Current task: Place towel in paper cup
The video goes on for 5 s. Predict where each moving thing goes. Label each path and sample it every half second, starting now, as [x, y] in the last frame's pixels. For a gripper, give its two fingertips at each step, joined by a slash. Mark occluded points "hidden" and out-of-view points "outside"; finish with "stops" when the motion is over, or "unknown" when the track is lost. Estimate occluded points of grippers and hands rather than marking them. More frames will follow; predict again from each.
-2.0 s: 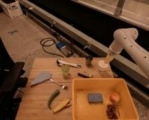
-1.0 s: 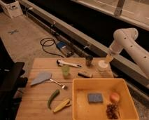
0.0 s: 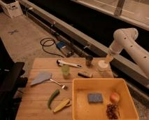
robot's right gripper: [104, 64]/[108, 55] [104, 63]/[106, 53] [92, 64]/[91, 53] [84, 68]/[81, 57] [84, 68]/[81, 56] [76, 69]/[71, 58] [63, 74]/[56, 64] [54, 79]/[46, 70] [53, 80]/[45, 71] [53, 79]/[46, 70] [44, 81]/[36, 73]

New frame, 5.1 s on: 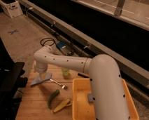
grey-blue towel: [42, 78] [42, 78] [42, 78] [41, 78] [40, 78] [41, 78] [43, 78] [42, 74] [46, 64] [57, 55] [68, 51]
robot's right gripper: [42, 82]/[34, 73] [42, 82]/[34, 74] [43, 83]/[36, 76] [41, 82]/[38, 79] [40, 81]/[39, 80] [39, 79]/[39, 79] [39, 76]/[38, 75] [40, 70]/[39, 70] [45, 60]/[44, 59] [55, 50]/[55, 49] [71, 47]/[70, 46]

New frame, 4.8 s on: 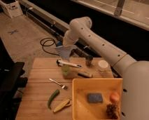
grey-blue towel: [66, 51] [71, 50] [72, 50] [76, 50] [89, 50] [97, 51] [105, 54] [106, 57] [104, 59] [105, 61] [103, 61]
robot's right gripper: [64, 47]/[64, 47] [71, 47]/[71, 46] [71, 47]/[71, 46] [76, 46]/[75, 45] [89, 46]/[89, 45] [97, 46]/[97, 45] [104, 48]/[104, 47] [104, 52]/[104, 51] [103, 54]/[103, 53] [102, 55]/[102, 54] [100, 56]/[101, 55]

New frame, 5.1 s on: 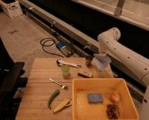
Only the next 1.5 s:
grey-blue towel: [102, 61] [102, 62] [103, 64] [102, 66]
robot's right gripper: [100, 56]/[100, 56] [98, 61]/[99, 56] [97, 66]/[102, 53] [95, 67]/[100, 54]

